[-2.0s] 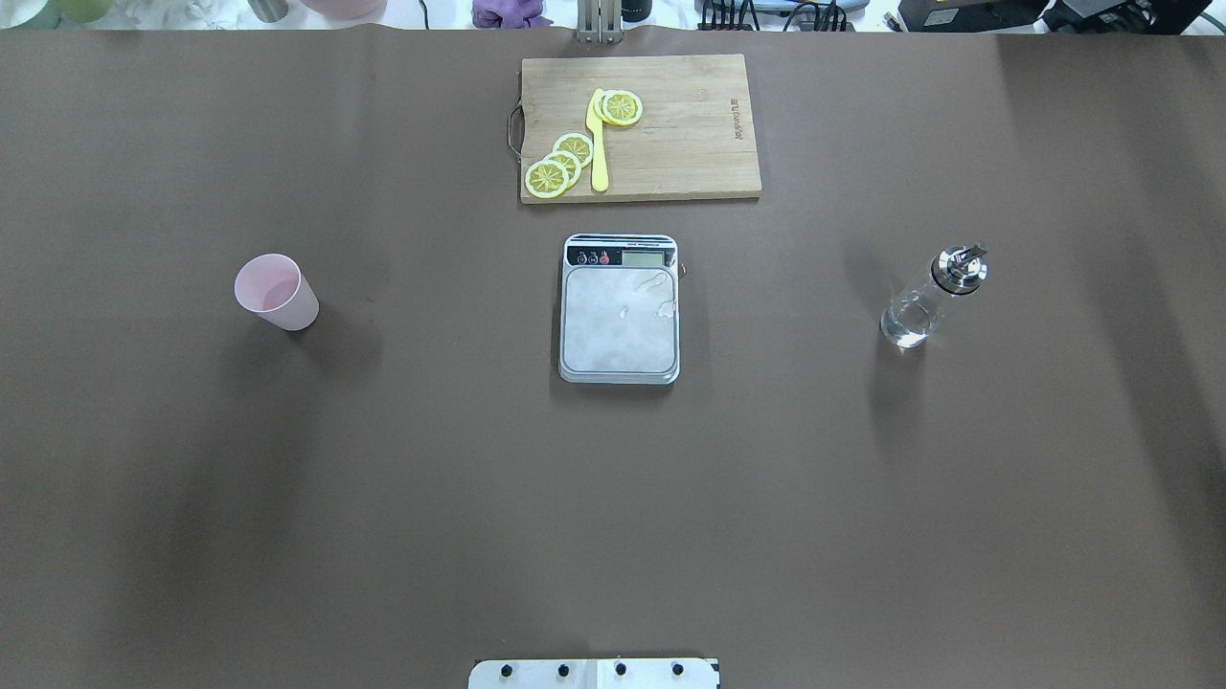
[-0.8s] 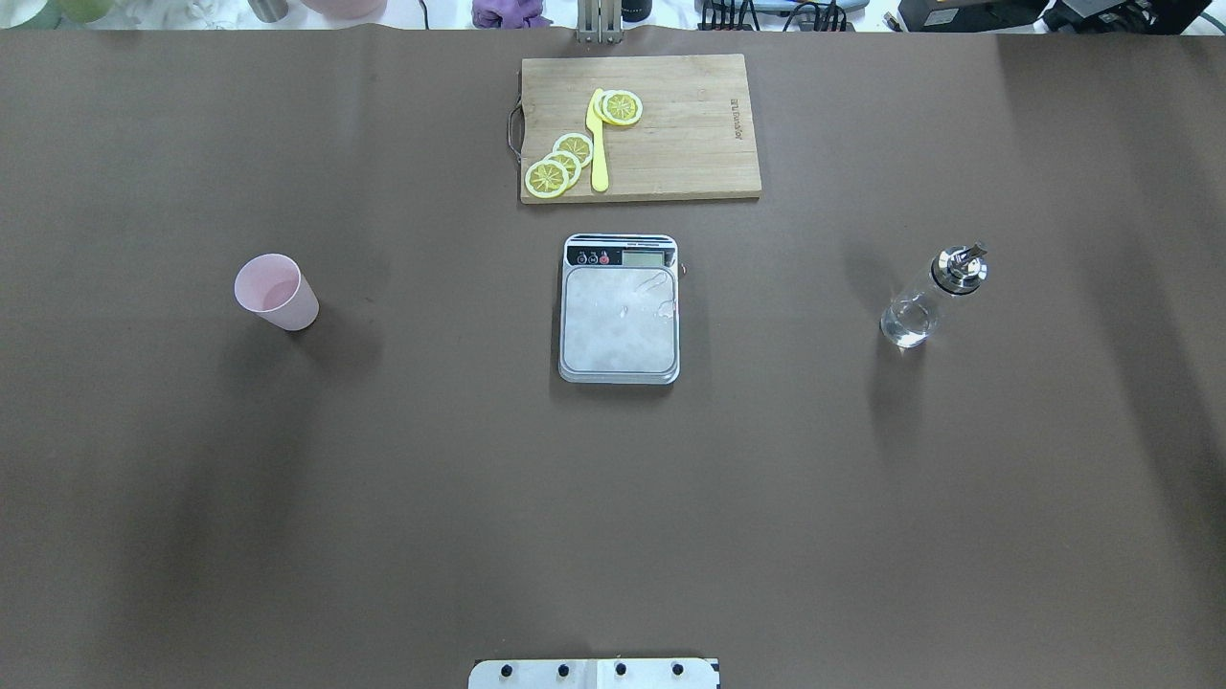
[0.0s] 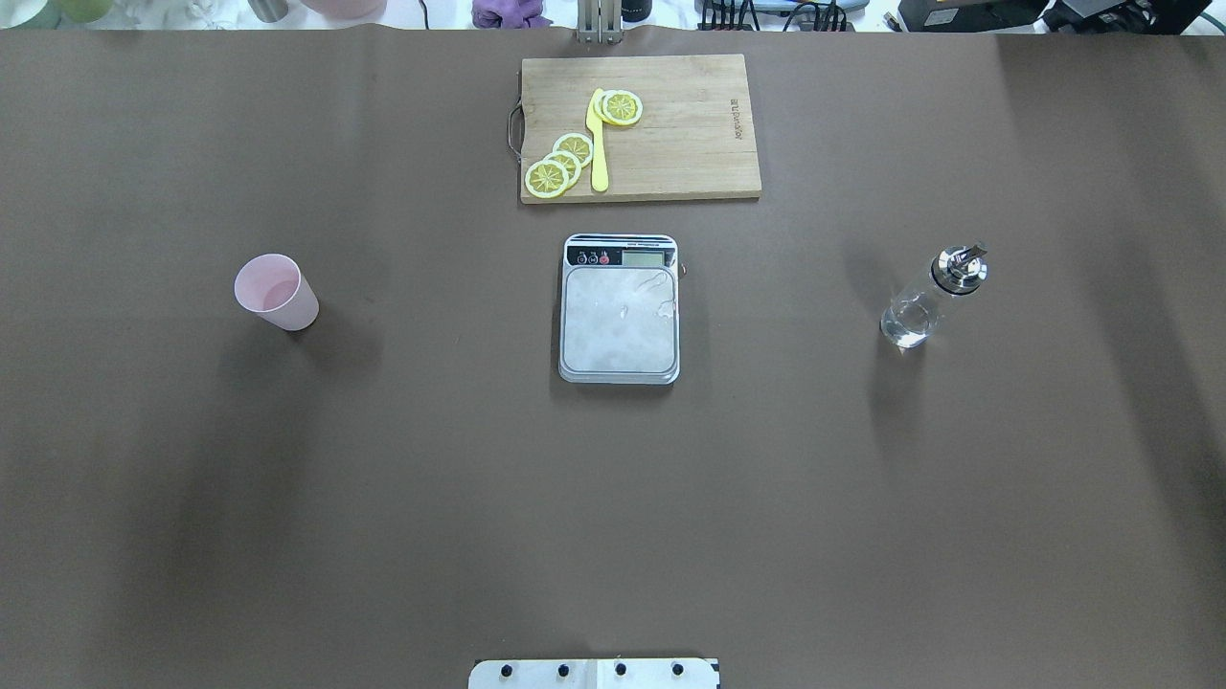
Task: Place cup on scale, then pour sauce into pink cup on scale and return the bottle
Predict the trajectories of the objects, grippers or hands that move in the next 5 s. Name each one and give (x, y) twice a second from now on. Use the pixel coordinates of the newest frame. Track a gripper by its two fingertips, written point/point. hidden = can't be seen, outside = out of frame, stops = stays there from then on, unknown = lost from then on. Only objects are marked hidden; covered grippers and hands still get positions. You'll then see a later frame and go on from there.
pink plastic cup: (276, 293) (276, 293) (276, 293) (276, 293) (276, 293) (276, 293) (276, 293) (276, 293) (278, 290) (298, 273) (397, 224)
robot's left gripper: outside outside outside outside outside (69, 248)/(151, 230) (171, 275)/(245, 263) (205, 290)/(275, 281) (233, 296)/(263, 292) (266, 276)/(268, 276) (361, 230)/(363, 229)

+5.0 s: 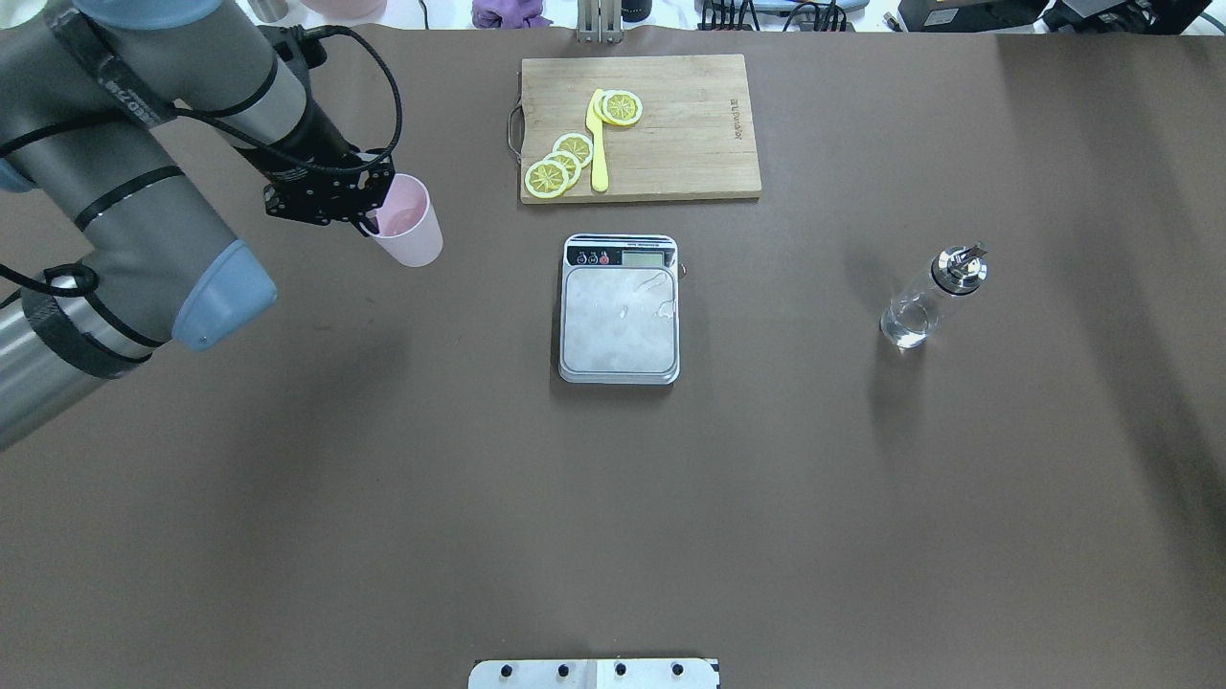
pink plastic cup: (404, 220) (531, 259) (594, 281) (610, 290) stops
robot's left gripper: (372, 230)/(374, 229) (502, 272)/(504, 271) (569, 283)/(571, 282) (578, 304)/(580, 304) (582, 304)/(584, 303) (568, 309)/(600, 296) (521, 300)/(593, 272) (425, 309)/(502, 285) (396, 294)/(474, 268) (376, 287)/(454, 260) (360, 291)/(437, 266)
robot's right gripper: outside outside outside outside outside outside outside (1208, 232)/outside (1120, 188)/(1189, 161) (1087, 181)/(1157, 156) (1045, 271)/(1116, 249)

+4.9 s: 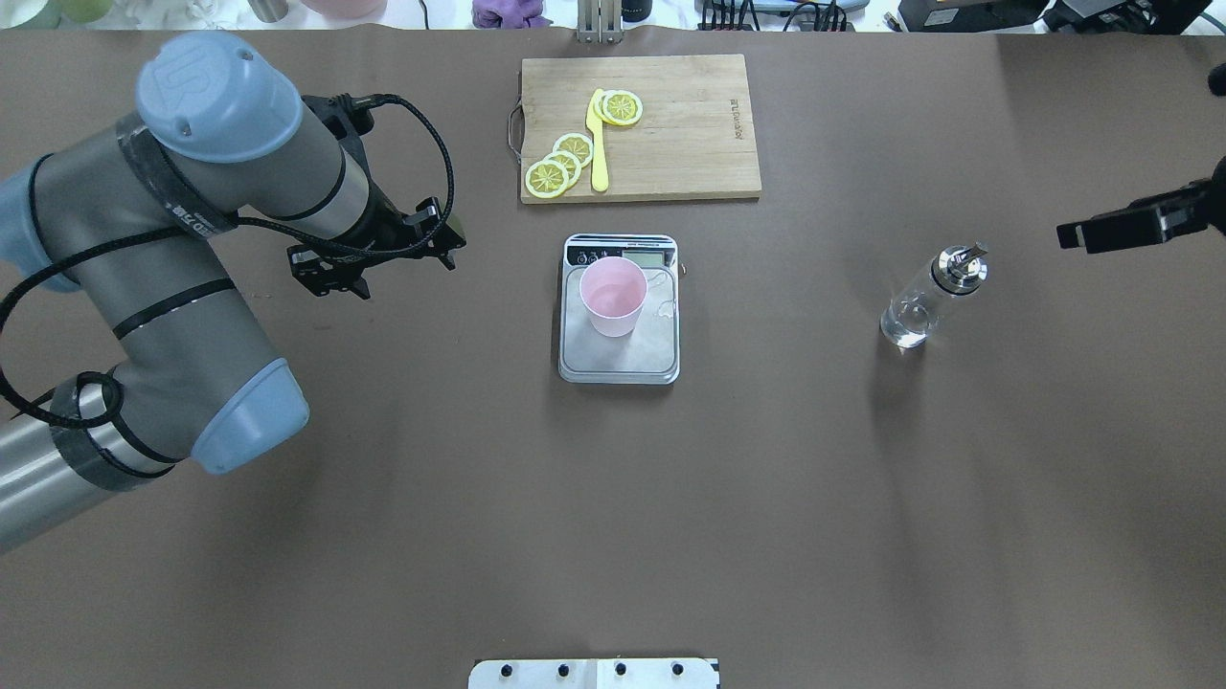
robot's right gripper: (1050, 259)/(1122, 236) (1052, 315)/(1118, 290) (1005, 343)/(1073, 312) (971, 354)/(1037, 321) (954, 347)/(1016, 314) (927, 340)/(988, 307) (917, 329)/(979, 298) (906, 327)/(964, 298) (894, 319)/(952, 291) (888, 307)/(944, 281) (897, 308)/(935, 289)

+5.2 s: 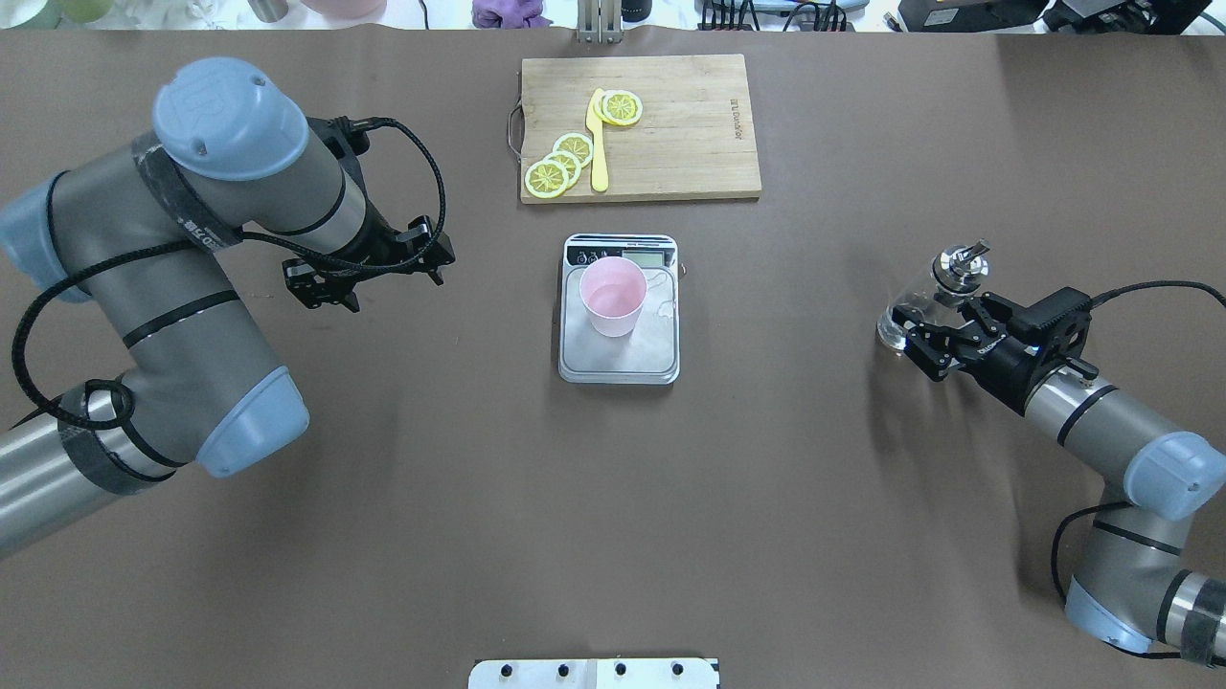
clear glass bottle with metal spout: (931, 300) (921, 254) (901, 216) (834, 217) (770, 234) (763, 245) (759, 241) (758, 230) (757, 216) (753, 209) (745, 217)
robot's left gripper: (357, 301)/(433, 277) (356, 301)/(432, 277) (352, 291)/(430, 269) (298, 269)/(378, 256) (234, 252)/(316, 245) (208, 251)/(291, 248) stops
robot's right gripper: (894, 308)/(932, 288) (876, 268)/(918, 247) (871, 231)/(921, 204) (819, 225)/(866, 189) (762, 245)/(800, 203) (763, 259)/(788, 215) (770, 256)/(782, 210) (763, 238)/(767, 192) (769, 226)/(765, 181) (768, 220)/(759, 176) (758, 226)/(753, 182)

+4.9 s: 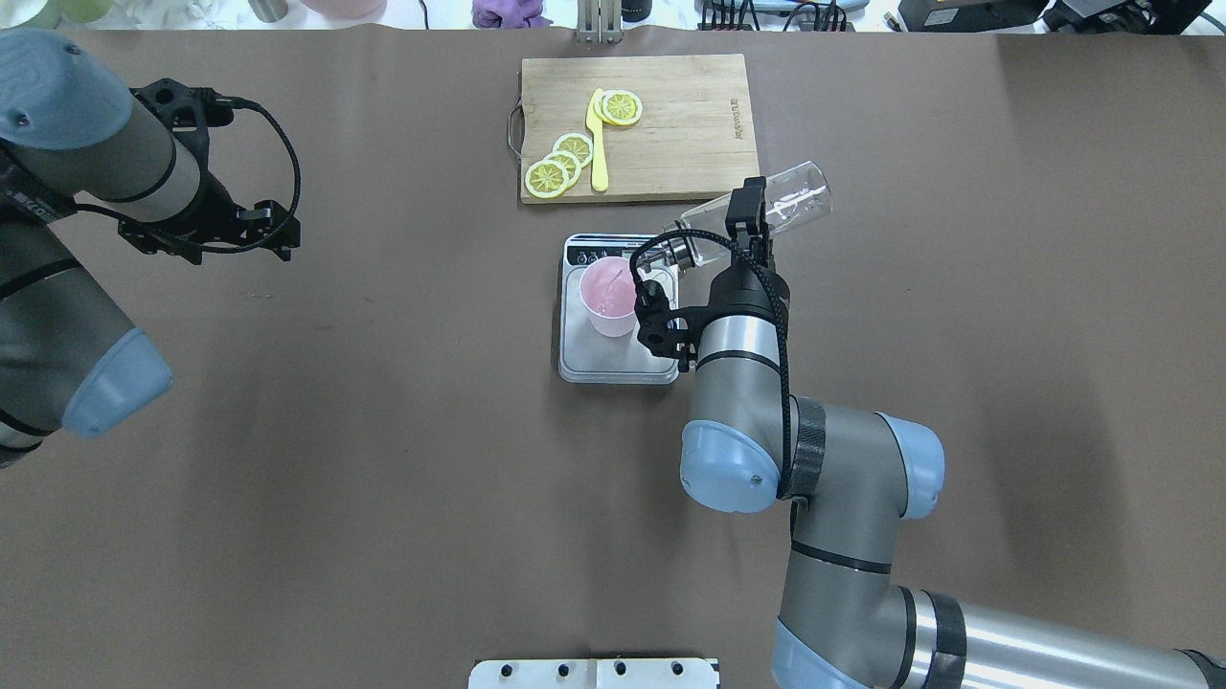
clear glass bottle with metal spout: (747, 214) (739, 226) (738, 239) (793, 234) (847, 230) (897, 229) (941, 231) (985, 234) (984, 238) stops
robot's right gripper: (761, 224)/(753, 180) (746, 236)/(753, 192) (735, 251)/(761, 210) (781, 242)/(825, 205) (825, 242)/(877, 217) (858, 228)/(909, 215) (907, 235)/(954, 227) (943, 241)/(985, 233) (948, 243)/(989, 235) stops

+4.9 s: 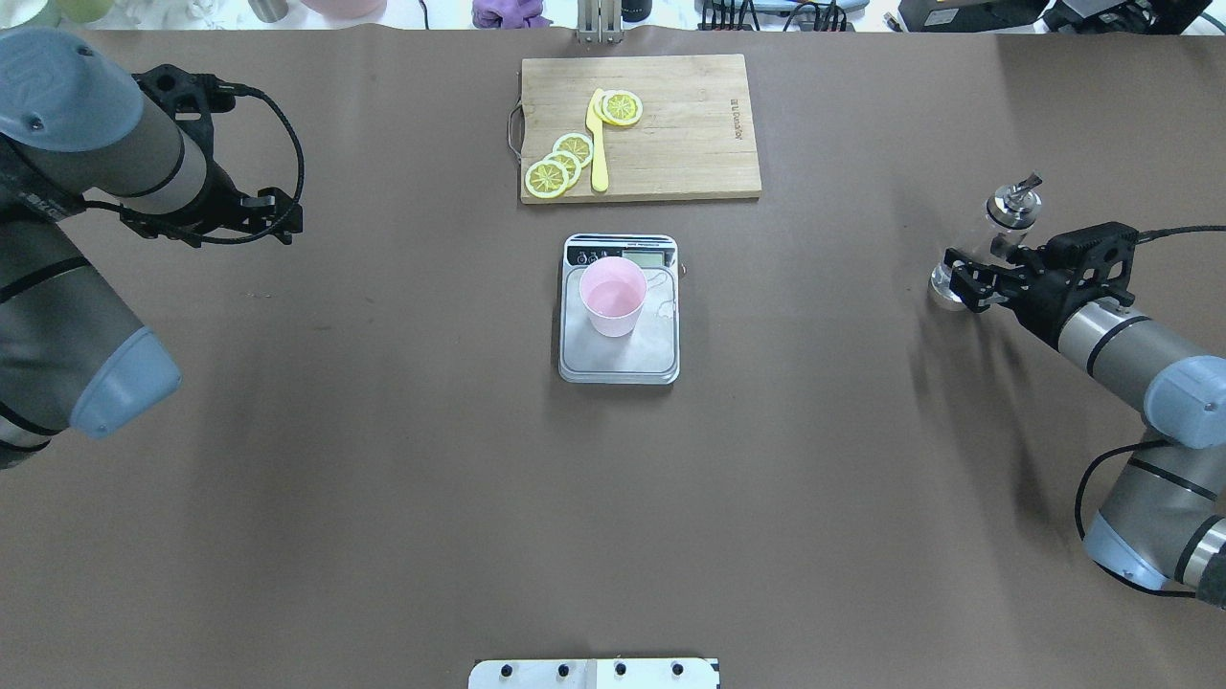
robot's left gripper: (199, 237)/(282, 235) (199, 238)/(282, 236) (199, 238)/(282, 236) (199, 239)/(282, 237) (198, 239)/(282, 237) (196, 241)/(279, 240) (197, 241)/(281, 240) (202, 239)/(285, 238) (196, 244)/(279, 243) (164, 230)/(248, 227) outside/(15, 188)
robot's right gripper: (945, 253)/(987, 242) (941, 254)/(993, 241) (947, 258)/(1008, 243) (979, 276)/(1041, 260) (1023, 303)/(1084, 286) (1085, 309)/(1144, 290) (1180, 196)/outside (1224, 158)/outside outside outside outside

